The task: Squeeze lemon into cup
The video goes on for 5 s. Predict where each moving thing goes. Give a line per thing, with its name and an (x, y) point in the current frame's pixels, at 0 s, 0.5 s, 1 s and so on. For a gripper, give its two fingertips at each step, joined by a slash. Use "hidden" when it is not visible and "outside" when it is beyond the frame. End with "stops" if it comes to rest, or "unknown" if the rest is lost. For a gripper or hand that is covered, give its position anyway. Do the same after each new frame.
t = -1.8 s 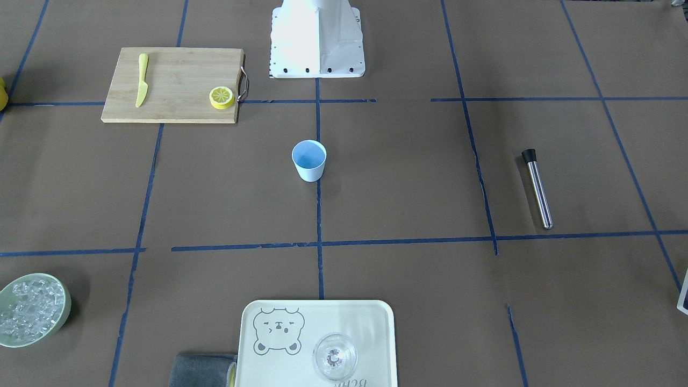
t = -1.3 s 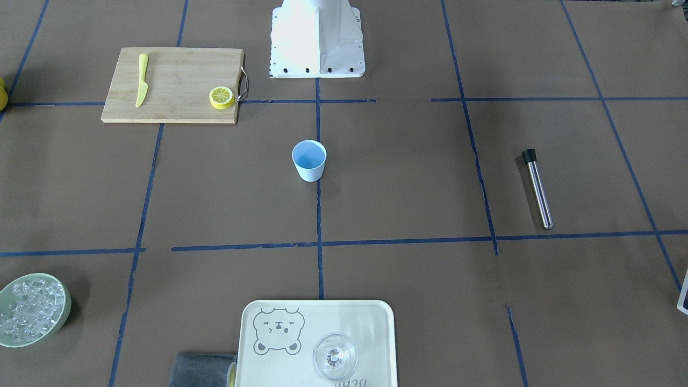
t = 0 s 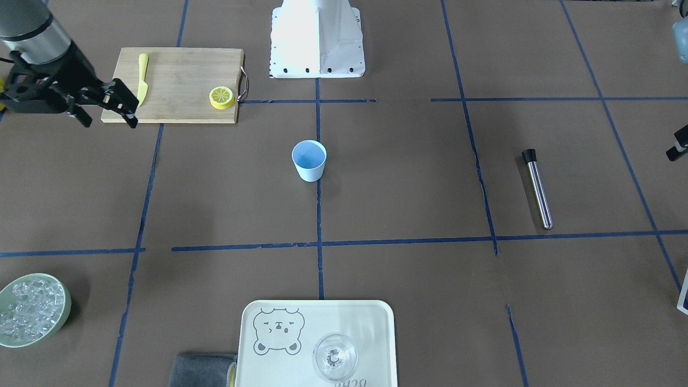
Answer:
robot's left gripper: outside/(671, 157) (683, 167)/(643, 165) (649, 174)/(611, 171) (644, 174)/(605, 171) stops
robot's right gripper: (135, 125)/(93, 124) (191, 104)/(154, 102) (217, 95)/(182, 96) (231, 96)/(197, 98) (237, 97)/(203, 98) (238, 97)/(204, 98) (237, 96)/(204, 98) (238, 98)/(204, 99) (238, 99)/(205, 99) (235, 100)/(210, 101) (234, 100)/(211, 101)

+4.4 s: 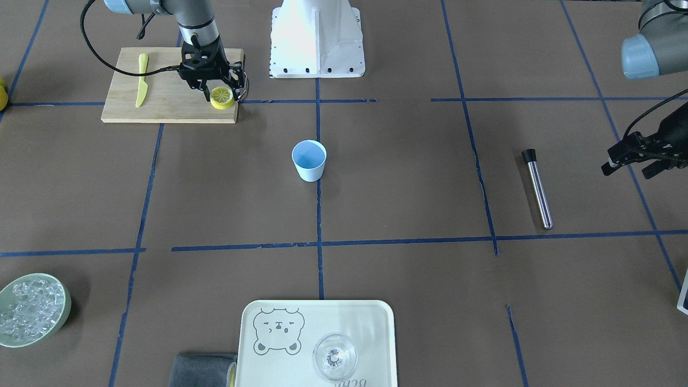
lemon slice: (221, 96) (221, 95) (221, 94) (217, 93) (213, 92) (241, 96) (267, 106) (288, 127) (309, 148) (309, 155) (309, 162)
robot's right gripper: (236, 100)/(209, 100) (234, 100)/(211, 101) (233, 100)/(211, 100) (232, 97)/(210, 98) (222, 92)/(205, 92) (241, 85)/(223, 85) (284, 111)/(265, 110) (318, 146)/(299, 144) (317, 149)/(298, 146) (318, 148)/(294, 145) (327, 143)/(288, 138)

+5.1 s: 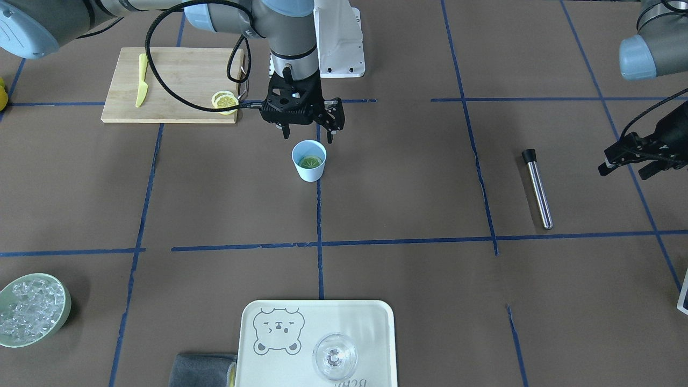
robot's left gripper: (640, 176)/(602, 172) (586, 176)/(550, 174) (561, 176)/(527, 176) (555, 184)/(521, 183) (546, 190)/(513, 187) (557, 194)/(523, 193) (556, 197)/(524, 196) (549, 198)/(527, 197) (549, 202)/(538, 202) (551, 203)/(539, 202) (548, 195)/(533, 193)
robot's right gripper: (327, 142)/(288, 137) (292, 150)/(250, 147) (218, 160)/(171, 159) (153, 160)/(103, 163) (144, 161)/(93, 164) (145, 160)/(93, 164) (144, 160)/(93, 163) (144, 160)/(93, 163) (141, 160)/(90, 163) (133, 160)/(81, 163) (121, 162)/(69, 163)

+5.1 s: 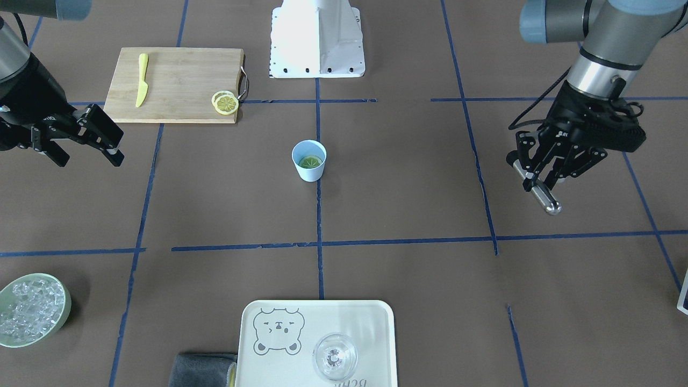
steel muddler with black tip: (534, 184) (482, 163) (429, 143) (376, 123) (356, 120) (340, 119) (323, 120) (313, 126) (312, 135) (310, 141) (309, 144)
robot's left gripper: (544, 192)/(528, 190) (495, 164)/(479, 160) (423, 139)/(407, 134) (386, 128)/(371, 123) (365, 126)/(350, 122) (349, 124)/(334, 121) (329, 125)/(315, 121) (320, 130)/(306, 126) (321, 140)/(307, 136) (319, 146)/(306, 143) (317, 149)/(303, 146)
robot's right gripper: (119, 162)/(68, 163) (105, 162)/(55, 161) (95, 162)/(46, 159) (88, 161)/(39, 157) (80, 163)/(31, 158) (77, 162)/(29, 157) (75, 164)/(27, 158) (74, 165)/(26, 159) stops

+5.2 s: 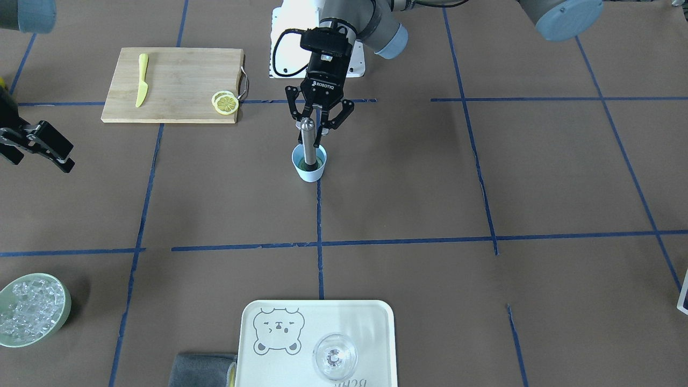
steel muddler with black tip: (308, 145) (308, 147) (308, 148) (310, 149) (328, 148) (345, 146) (383, 149) (463, 159) (542, 170) (558, 156) (556, 151)
robot's left gripper: (316, 149)/(302, 146) (313, 147)/(300, 143) (313, 151)/(300, 147) (313, 152)/(300, 149) (306, 142)/(293, 138) (327, 136)/(312, 130) (397, 165)/(382, 159) (503, 185)/(489, 181) (561, 178)/(547, 177) (570, 158)/(557, 159) (555, 165)/(544, 164)
robot's right gripper: (69, 168)/(21, 161) (68, 168)/(21, 161) (68, 168)/(20, 161) (68, 168)/(21, 161) (66, 167)/(19, 159) (58, 165)/(11, 158) (31, 163)/outside outside outside outside outside

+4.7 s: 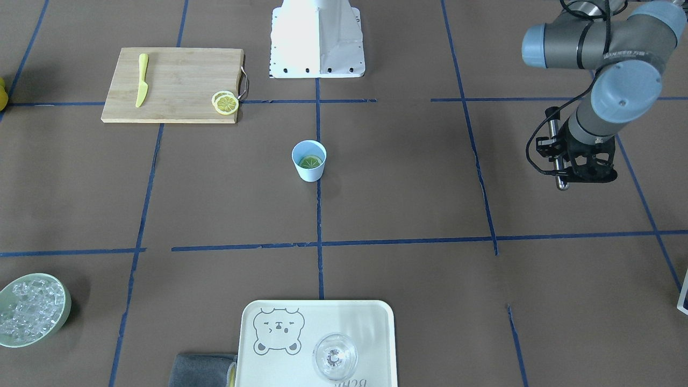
steel muddler with black tip: (557, 148) (555, 153) (553, 158) (551, 161) (548, 163) stops
robot's left gripper: (564, 158)/(552, 158) (555, 167)/(544, 167) (556, 168)/(544, 168) (558, 171)/(543, 171) (574, 174)/(537, 172) (617, 178)/(575, 178) outside/(666, 171) outside outside outside outside

